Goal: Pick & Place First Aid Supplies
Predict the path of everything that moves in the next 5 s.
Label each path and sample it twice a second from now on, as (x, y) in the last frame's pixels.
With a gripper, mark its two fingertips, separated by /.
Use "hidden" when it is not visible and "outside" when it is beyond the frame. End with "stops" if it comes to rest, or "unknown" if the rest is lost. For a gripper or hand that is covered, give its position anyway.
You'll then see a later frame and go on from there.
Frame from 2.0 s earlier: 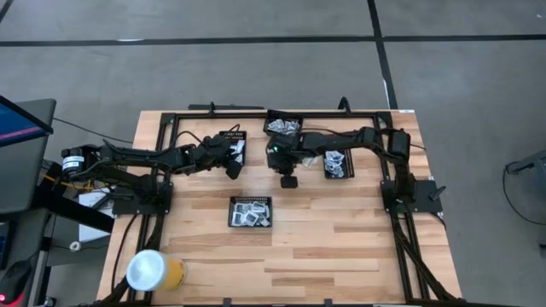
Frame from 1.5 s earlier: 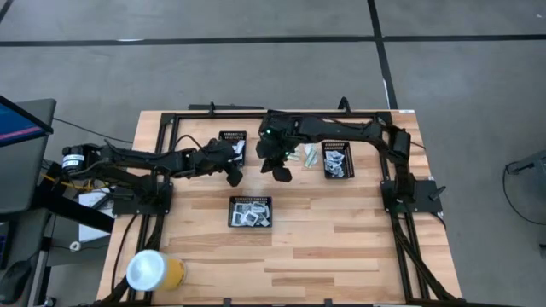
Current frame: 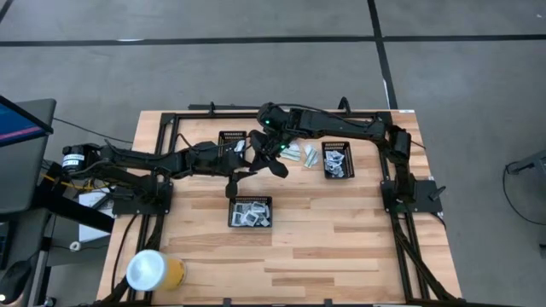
white wrapped bandage: hidden (248, 170) (246, 161) (234, 150) stops
robot's left gripper: (257, 167)/(257, 173) (257, 170)/(257, 170) (253, 164)/(253, 164) (232, 146)/(233, 146) (228, 149)/(228, 149) (228, 151)/(232, 153) (231, 154)/(234, 157) stops
robot's right gripper: (251, 173)/(251, 173) (252, 177)/(250, 173) (253, 170)/(251, 159) (262, 166)/(261, 156) (265, 166)/(264, 159) (270, 165)/(270, 158) (291, 163)/(292, 159) (298, 163)/(299, 159) (305, 170)/(306, 166) (307, 167)/(307, 163) (307, 170)/(307, 169)

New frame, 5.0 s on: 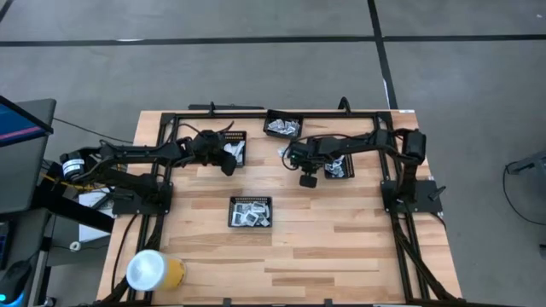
white wrapped bandage: hidden hidden hidden (309, 163) hidden hidden hidden hidden hidden hidden (267, 174)
robot's left gripper: (232, 155)/(235, 158) (233, 156)/(236, 158) (233, 155)/(236, 158) (233, 156)/(236, 159) (234, 155)/(237, 158) (234, 155)/(237, 158) (239, 153)/(242, 156) (252, 163)/(253, 167) (258, 170)/(258, 176) (259, 168)/(259, 176) (264, 173)/(263, 179)
robot's right gripper: (307, 170)/(307, 169) (299, 163)/(299, 163) (291, 162)/(291, 161) (293, 175)/(294, 169) (298, 172)/(299, 167) (301, 172)/(301, 172) (291, 168)/(291, 168) (272, 171)/(272, 171) (272, 172)/(272, 172) (272, 173)/(272, 173) (268, 169)/(268, 169)

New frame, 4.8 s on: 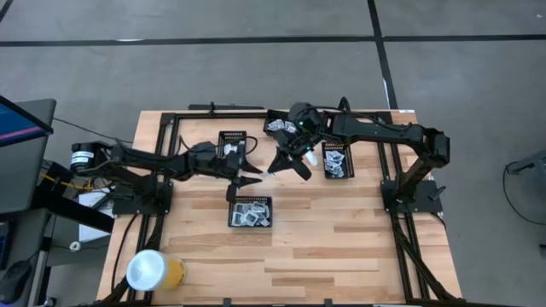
white wrapped bandage: (267, 175) (266, 173) (266, 172) (259, 166) (247, 156) (236, 146) stops
robot's left gripper: (263, 174)/(262, 180) (264, 174)/(264, 177) (264, 175)/(264, 175) (263, 167)/(263, 167) (243, 146)/(243, 146) (233, 147)/(236, 148) (240, 150)/(244, 154) stops
robot's right gripper: (270, 170)/(270, 170) (268, 168)/(268, 168) (267, 170)/(266, 168) (275, 166)/(275, 157) (282, 160)/(284, 151) (282, 159)/(283, 151) (289, 157)/(291, 150) (300, 157)/(302, 151) (304, 163)/(305, 157) (308, 162)/(309, 156) (306, 166)/(307, 162)

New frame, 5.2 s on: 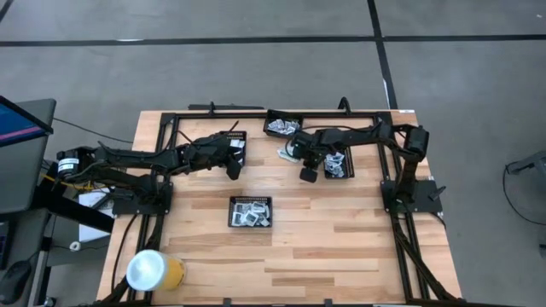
white wrapped bandage: hidden hidden (277, 153) (274, 161) (270, 171) (267, 179) (267, 180) (267, 180) (267, 179) (266, 176) (257, 162)
robot's left gripper: (242, 149)/(246, 154) (242, 150)/(246, 154) (248, 155)/(250, 158) (256, 158)/(256, 163) (257, 162)/(257, 170) (258, 163)/(257, 171) (257, 169)/(257, 177) (261, 173)/(260, 182) (263, 176)/(262, 179) (263, 175)/(263, 175) (258, 155)/(258, 156)
robot's right gripper: (306, 167)/(306, 166) (303, 166)/(303, 166) (281, 158)/(281, 158) (267, 166)/(267, 166) (268, 179)/(268, 179) (270, 186)/(270, 186) (270, 187)/(270, 187) (269, 186)/(269, 186) (269, 186)/(269, 186) (269, 187)/(268, 183) (272, 181)/(272, 173)

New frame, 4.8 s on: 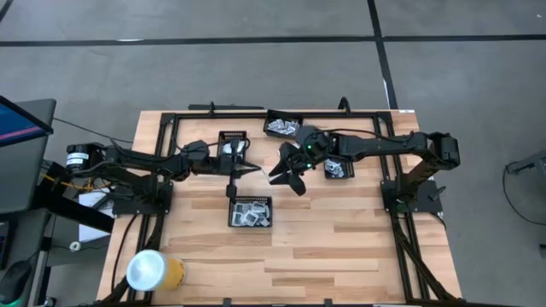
white wrapped bandage: (265, 174) (246, 145) (237, 140) (235, 147) stops
white wrapped bandage: hidden (289, 155) (289, 155) (289, 155) (289, 155) hidden hidden hidden hidden (275, 163) (266, 167)
robot's left gripper: (261, 169)/(261, 169) (239, 135)/(240, 135) (231, 140)/(232, 140) (230, 139)/(234, 141) (242, 149)/(245, 152) (243, 149)/(245, 152) (243, 149)/(245, 152) (243, 149)/(245, 152) (243, 149)/(245, 152) (245, 152)/(247, 155) (254, 165)/(254, 169)
robot's right gripper: (270, 184)/(269, 178) (273, 173)/(274, 164) (274, 170)/(275, 162) (274, 167)/(276, 158) (284, 170)/(286, 162) (289, 170)/(293, 161) (293, 166)/(297, 156) (293, 174)/(295, 168) (291, 176)/(291, 176) (282, 166)/(282, 166) (272, 174)/(272, 174)

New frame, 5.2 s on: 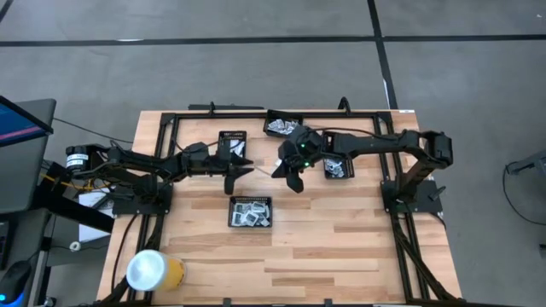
white wrapped bandage: (264, 171) (263, 172) (263, 173) (263, 172) (245, 151) (236, 148) stops
robot's left gripper: (254, 163)/(254, 169) (255, 167)/(255, 174) (255, 171)/(255, 171) (255, 171)/(255, 171) (247, 143)/(247, 144) (232, 141)/(232, 141) (234, 144)/(237, 146) (239, 151)/(242, 154) (240, 153)/(243, 156) stops
robot's right gripper: (272, 177)/(272, 177) (272, 179)/(272, 179) (272, 179)/(272, 179) (270, 180)/(270, 177) (271, 179)/(272, 171) (273, 177)/(274, 169) (273, 176)/(274, 166) (278, 164)/(281, 155) (278, 172)/(282, 163) (277, 169)/(282, 159) (282, 176)/(285, 169)

